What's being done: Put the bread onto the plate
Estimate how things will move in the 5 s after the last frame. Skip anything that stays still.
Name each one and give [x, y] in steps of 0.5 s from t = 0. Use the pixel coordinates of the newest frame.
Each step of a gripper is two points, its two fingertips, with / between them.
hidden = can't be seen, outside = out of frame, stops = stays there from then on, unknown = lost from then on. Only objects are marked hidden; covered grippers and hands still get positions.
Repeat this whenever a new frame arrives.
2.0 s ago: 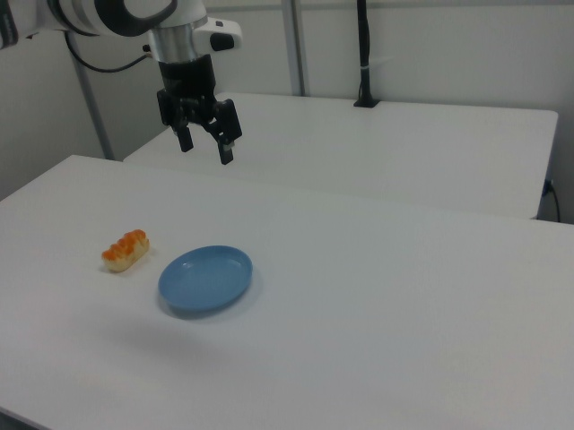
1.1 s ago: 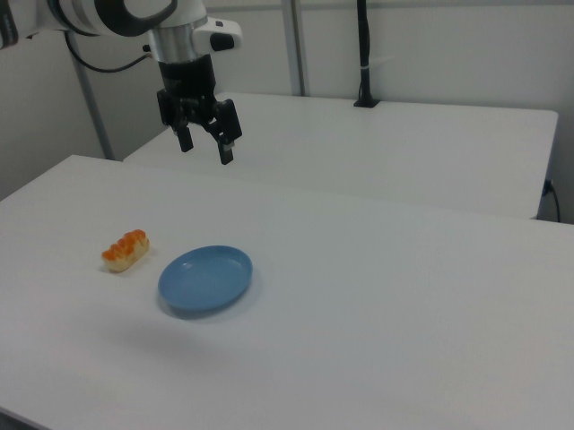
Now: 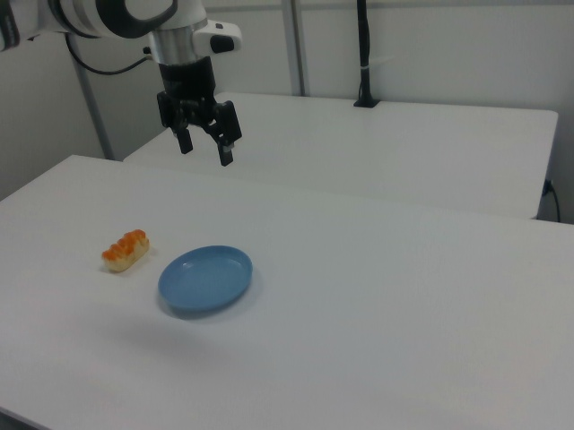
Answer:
orange-topped bread: [126, 251] [126, 251] [126, 251] [126, 251] [126, 251] [126, 251] [126, 251] [127, 246] [132, 233] [146, 231] [177, 247]
gripper: [226, 164]/[189, 154] [226, 164]/[189, 154] [219, 160]/[182, 150] [187, 161]/[149, 153] [149, 196]/[110, 191] [120, 227]/[89, 218] [121, 244]/[95, 233] [133, 255]/[108, 245] [127, 255]/[112, 249] [140, 222]/[134, 220] [186, 235]/[179, 234]

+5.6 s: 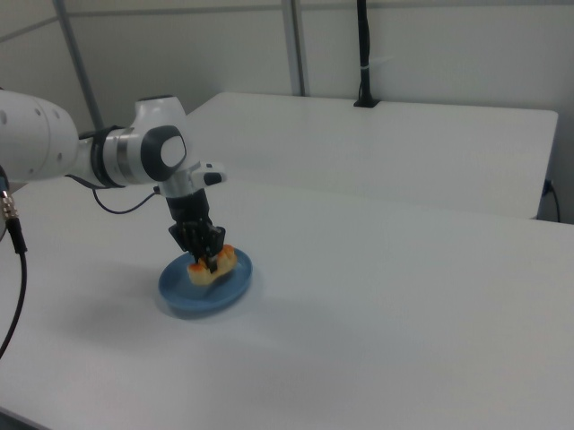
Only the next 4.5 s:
gripper: [212, 272]/[203, 270] [224, 272]/[194, 267] [227, 222]/[198, 218] [226, 167]/[198, 156] [238, 167]/[201, 159] [224, 182]/[186, 171] [215, 185]/[175, 176] [212, 184]/[170, 175] stops

